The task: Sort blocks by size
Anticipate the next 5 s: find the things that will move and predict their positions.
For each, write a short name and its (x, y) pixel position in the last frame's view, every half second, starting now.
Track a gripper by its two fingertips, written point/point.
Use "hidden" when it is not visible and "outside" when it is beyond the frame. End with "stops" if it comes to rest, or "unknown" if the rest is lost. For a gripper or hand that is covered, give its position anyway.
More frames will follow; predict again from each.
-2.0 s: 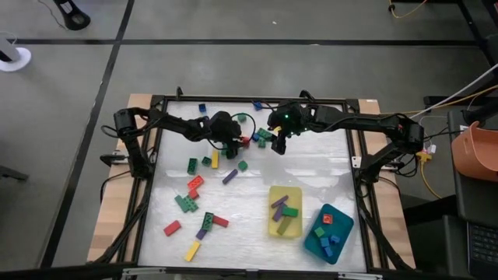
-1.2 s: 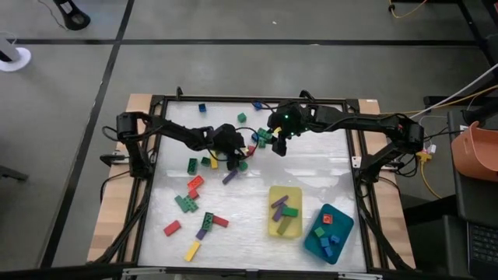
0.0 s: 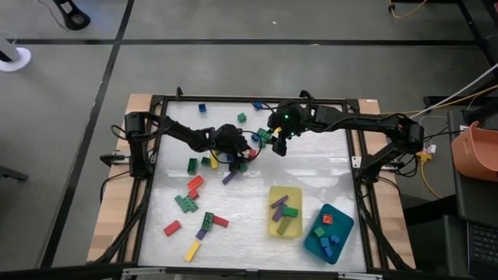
small red cube: (252, 153) (254, 149) (255, 145) (257, 145) (259, 145) (260, 143) (267, 154) (277, 169) hidden hidden hidden
robot's left gripper: (252, 151)/(252, 160) (252, 153)/(252, 158) (256, 146)/(256, 151) (256, 142)/(257, 148) (258, 142)/(260, 148) (259, 140)/(261, 147) (259, 139)/(261, 150) (255, 143)/(257, 155) (255, 143)/(257, 155) (252, 130)/(257, 140) (229, 102)/(237, 106)
robot's right gripper: (265, 142)/(268, 132) (265, 143)/(267, 134) (264, 142)/(268, 134) (258, 140)/(262, 134) (258, 144)/(261, 138) (258, 146)/(261, 142) (261, 151)/(262, 148) (294, 188)/(294, 184) (327, 222)/(326, 215) (329, 229)/(327, 217) (326, 224)/(324, 212)

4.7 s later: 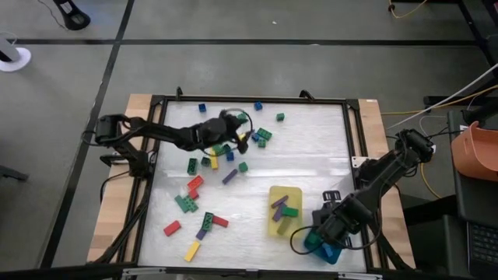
small blue cube: (202, 108) hidden hidden hidden hidden hidden (256, 168) (258, 183) (259, 184) hidden hidden
robot's left gripper: (248, 120)/(254, 129) (213, 97)/(222, 99) (198, 100)/(207, 100) (198, 106)/(207, 106) (202, 108)/(206, 108) (241, 124)/(243, 126) (259, 171)/(258, 176) (261, 183)/(259, 188) (262, 184)/(260, 189) (264, 182)/(261, 191) (259, 176)/(258, 186)
robot's right gripper: (329, 229)/(327, 217) (323, 217)/(320, 205) (316, 207)/(312, 196) (315, 206)/(311, 195) (315, 206)/(311, 195) (307, 201)/(303, 190) (274, 188)/(271, 176) (263, 192)/(259, 180) (258, 193)/(254, 183) (260, 190)/(258, 186) (297, 206)/(295, 201)

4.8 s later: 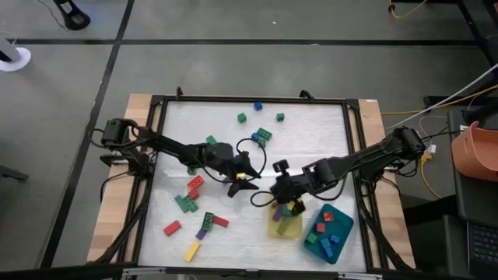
long purple block: (230, 177) (230, 177) (230, 177) hidden (230, 177) (232, 177) (235, 178) hidden (279, 201) stops
robot's left gripper: (261, 179)/(259, 189) (258, 175)/(257, 185) (258, 173)/(257, 184) (242, 177)/(241, 186) (232, 177)/(233, 185) (230, 173)/(232, 181) (229, 177)/(230, 179) (257, 196)/(257, 198) (280, 202)/(280, 205) (274, 194)/(273, 203) (212, 200)/(218, 205)
robot's right gripper: (275, 193)/(273, 188) (325, 223)/(324, 217) (331, 227)/(330, 220) (326, 222)/(326, 216) (326, 224)/(326, 215) (325, 226)/(325, 213) (320, 219)/(319, 206) (310, 201)/(308, 188) (307, 193)/(305, 181) (306, 193)/(304, 181) (303, 194)/(302, 182)

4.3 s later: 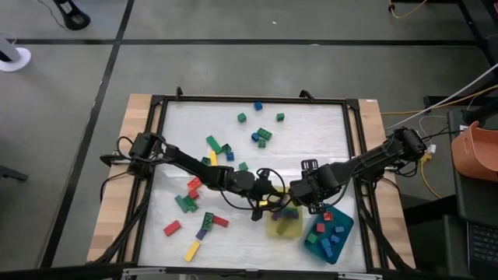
long green studded brick: (208, 221) (208, 221) (208, 221) (208, 221) hidden hidden hidden hidden (280, 194) hidden hidden
robot's left gripper: (283, 198)/(282, 206) (234, 192)/(238, 199) (204, 212)/(212, 216) (202, 217)/(210, 221) (202, 216)/(210, 220) (203, 215)/(210, 219) (207, 215)/(209, 217) (238, 204)/(240, 205) (277, 193)/(279, 198) (266, 193)/(267, 202) (231, 213)/(230, 222)
robot's right gripper: (307, 193)/(305, 181) (303, 194)/(302, 182) (303, 194)/(300, 182) (303, 195)/(300, 183) (303, 195)/(300, 183) (303, 195)/(300, 183) (303, 195)/(300, 183) (298, 196)/(295, 184) (294, 198)/(292, 186) stops

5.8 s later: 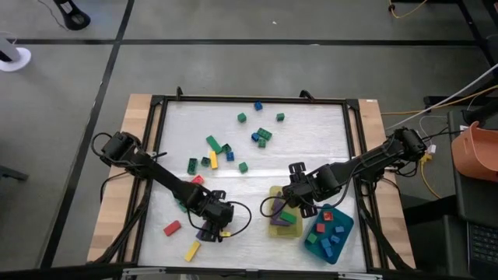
long red block: hidden hidden hidden (243, 215) (258, 209) (273, 202) (282, 198) stops
robot's left gripper: (224, 217)/(222, 227) (224, 216)/(222, 226) (224, 216)/(222, 224) (246, 213)/(245, 218) (278, 198)/(278, 203) (285, 191)/(285, 198) (271, 176)/(271, 183) (253, 164)/(254, 170) (249, 166)/(250, 172) stops
robot's right gripper: (293, 197)/(290, 185) (293, 197)/(290, 185) (294, 197)/(291, 184) (296, 186)/(293, 174) (294, 171)/(291, 159) (291, 145)/(290, 134) (281, 118)/(282, 108) (278, 121)/(279, 111) (276, 119)/(277, 110) (281, 118)/(282, 109) (282, 117)/(283, 110)

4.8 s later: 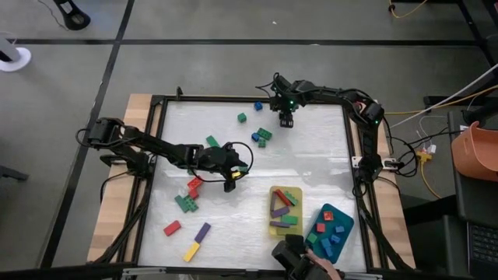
robot's right gripper: (282, 118)/(283, 109) (283, 115)/(283, 112) (287, 115)/(287, 115) (288, 116)/(289, 111) (288, 117)/(289, 111) (289, 116)/(290, 112) (291, 126)/(291, 123) (288, 144)/(288, 141) (284, 156)/(283, 153) (286, 156)/(283, 148) (285, 156)/(283, 148)

